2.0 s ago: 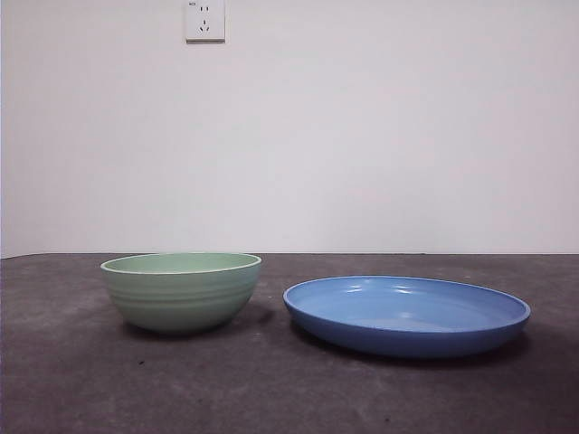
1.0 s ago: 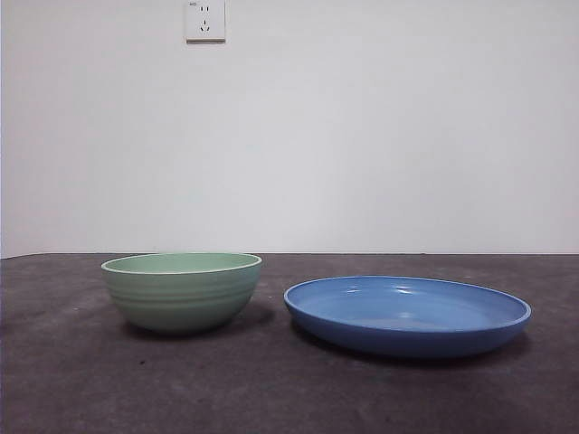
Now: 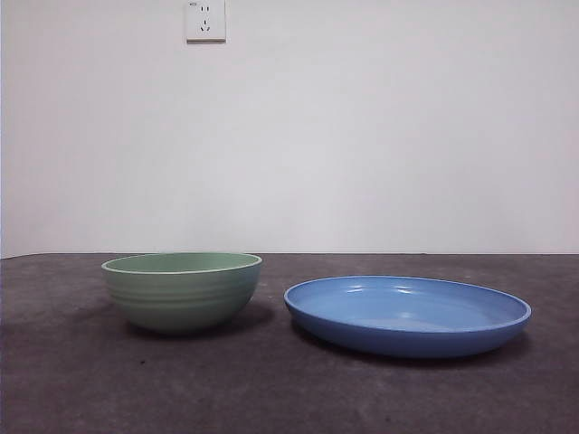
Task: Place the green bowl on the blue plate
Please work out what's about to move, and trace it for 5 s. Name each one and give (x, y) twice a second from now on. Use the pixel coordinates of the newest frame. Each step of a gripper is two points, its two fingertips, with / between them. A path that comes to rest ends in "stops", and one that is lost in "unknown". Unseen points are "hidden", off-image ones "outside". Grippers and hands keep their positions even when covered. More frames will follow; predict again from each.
green bowl: (181, 292) (181, 292) (181, 292) (181, 292) (181, 292) (181, 292) (181, 292) (178, 288) (201, 260) (266, 208) (346, 217)
left gripper: outside outside outside (44, 71)/(118, 0) (59, 219)/(148, 164) (87, 291)/(167, 248) (108, 292)/(151, 269) (111, 289)/(134, 279) (137, 265)/(147, 260) (204, 209)/(213, 205) (280, 214)/(290, 211)

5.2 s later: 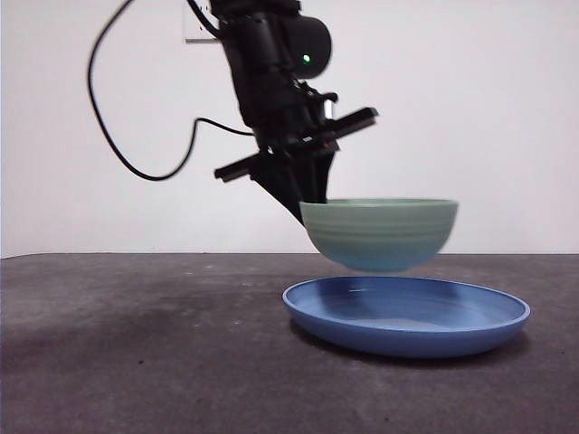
green bowl: (379, 234) (398, 278) (401, 285) stops
left gripper: (310, 230)/(320, 227) (326, 271)/(336, 269) (317, 266)/(371, 253) (263, 161)/(341, 138) (206, 28)/(280, 0) outside outside outside outside outside outside
right gripper: outside outside outside outside outside outside (572, 70)/(577, 113) (540, 128)/(577, 169) (502, 211)/(565, 247) (485, 272)/(536, 299) (482, 300)/(504, 309)

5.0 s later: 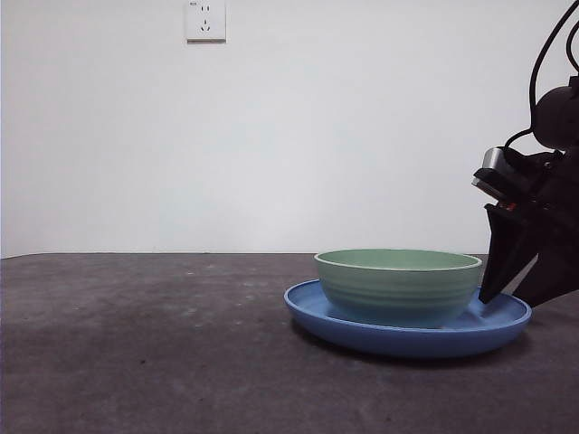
green bowl: (398, 288) (398, 288) (381, 262) (285, 244) (276, 289) (282, 293) (292, 293) stops
blue plate: (407, 316) (407, 316) (390, 291) (289, 274) (283, 319) (288, 323) (299, 323) stops
right gripper: (482, 301)/(503, 309) (493, 316)/(500, 319) (472, 283)/(479, 285) (383, 271)/(389, 273) (380, 306)/(387, 308) (388, 272)/(438, 292) (424, 122)/(497, 156) outside outside outside outside

